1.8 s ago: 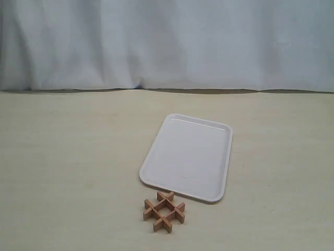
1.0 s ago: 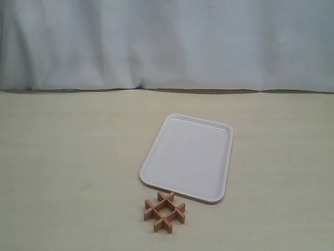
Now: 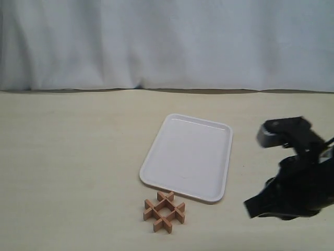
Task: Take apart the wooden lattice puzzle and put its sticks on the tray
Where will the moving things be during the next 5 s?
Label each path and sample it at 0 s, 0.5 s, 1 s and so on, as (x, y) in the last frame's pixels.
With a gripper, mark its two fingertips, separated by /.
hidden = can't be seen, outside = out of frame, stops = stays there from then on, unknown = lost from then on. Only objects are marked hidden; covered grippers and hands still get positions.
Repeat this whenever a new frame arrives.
notched wooden stick: (158, 215) hidden hidden (158, 215) (158, 215) (158, 215) (159, 215) (161, 209) (172, 179) (185, 157) (183, 170)
robot's right gripper: (294, 154)/(296, 154) (181, 171)/(184, 170) (173, 171)/(195, 160) (175, 174)/(199, 161) (188, 166)/(209, 157) (191, 161)/(206, 155) (195, 161)/(205, 157) (201, 161)/(204, 159) (209, 128)/(212, 126) (228, 107)/(237, 105) (207, 105)/(233, 97)

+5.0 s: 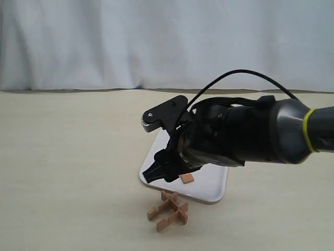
notched wooden stick: (174, 207) (174, 207) (174, 207) (174, 207) (175, 207) (177, 200) (175, 170) (181, 150) (168, 162) (164, 165) (164, 165)
robot's right gripper: (207, 105)/(233, 97) (207, 147)/(233, 136) (205, 153)/(230, 142) (207, 162)/(232, 153) (210, 159)/(222, 155) (217, 159)/(220, 158) (218, 126)/(221, 125) (228, 102)/(231, 102) (220, 97)/(246, 99) (238, 106)/(268, 107) (223, 113)/(251, 113)

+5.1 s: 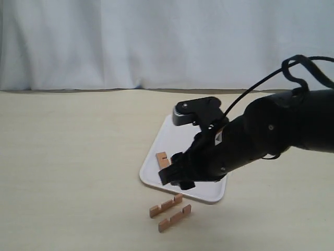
notched wooden stick: (175, 218) (175, 218) (175, 218) (175, 218) (175, 218) (175, 218) (186, 224) hidden (210, 167) stops
robot's right gripper: (210, 116)/(238, 113) (185, 146)/(207, 127) (193, 153)/(210, 133) (209, 158)/(219, 132) (204, 168)/(205, 141) (205, 171)/(206, 151) (217, 162)/(217, 159) (236, 84)/(239, 82) (226, 102)/(246, 91) (208, 119)/(224, 102) (203, 153)/(208, 132)

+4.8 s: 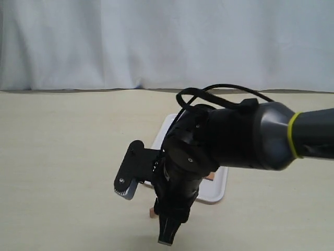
notched wooden stick: (166, 205) (166, 205) (166, 205) hidden hidden (195, 163) hidden hidden (195, 163) stops
robot's right gripper: (201, 147)/(211, 128) (205, 153)/(208, 133) (201, 146)/(201, 142) (188, 99)/(189, 97) (230, 62)/(232, 61) (215, 79)/(236, 72) (211, 147)/(213, 145) (320, 146)/(323, 146) outside outside outside

